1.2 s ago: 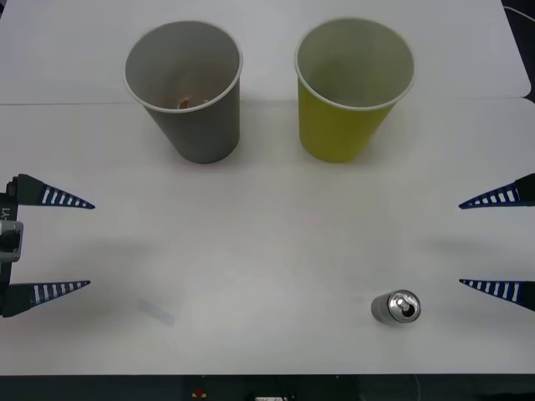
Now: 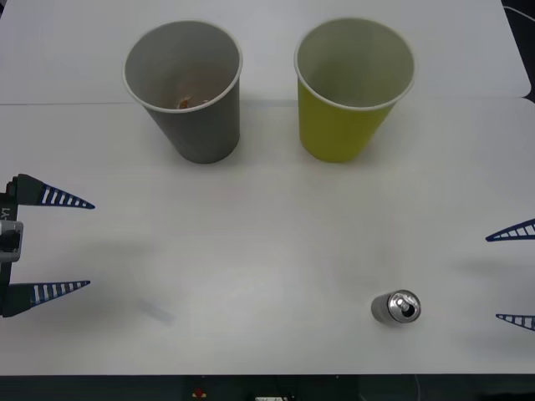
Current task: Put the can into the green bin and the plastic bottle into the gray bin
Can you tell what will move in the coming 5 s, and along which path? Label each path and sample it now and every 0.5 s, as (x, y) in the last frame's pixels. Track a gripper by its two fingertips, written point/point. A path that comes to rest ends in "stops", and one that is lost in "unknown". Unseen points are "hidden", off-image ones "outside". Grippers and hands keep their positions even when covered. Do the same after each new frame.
black and silver drink can: (395, 307) (395, 307) (395, 307) (395, 307) (395, 307) (395, 307) (396, 309) (399, 302) (419, 285) (443, 265) (456, 238)
robot's right gripper: (502, 313)/(491, 242) (489, 333)/(482, 265) (465, 340)/(466, 275) (430, 345)/(435, 284) (396, 346)/(402, 287) (378, 340)/(385, 285) (379, 317)/(381, 304) (380, 304)/(381, 300) (400, 286)/(400, 283) (428, 270)/(429, 266) (442, 239)/(443, 236)

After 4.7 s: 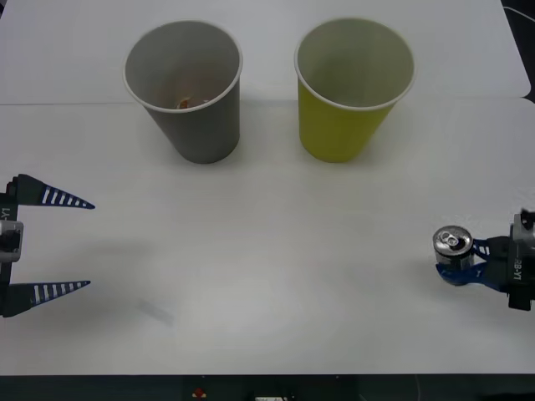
black and silver drink can: (454, 255) (458, 223) (461, 186) (454, 136) (437, 78) (401, 43) (372, 44) (337, 115) hidden hidden hidden
robot's right gripper: (438, 257)/(438, 254) (443, 224)/(445, 221) (441, 187)/(443, 184) (434, 138)/(436, 136) (417, 84)/(420, 82) (384, 50)/(387, 48) (361, 41)/(369, 36) (347, 50)/(385, 24) (380, 64)/(410, 32) (421, 110)/(438, 60) (453, 182)/(458, 116)

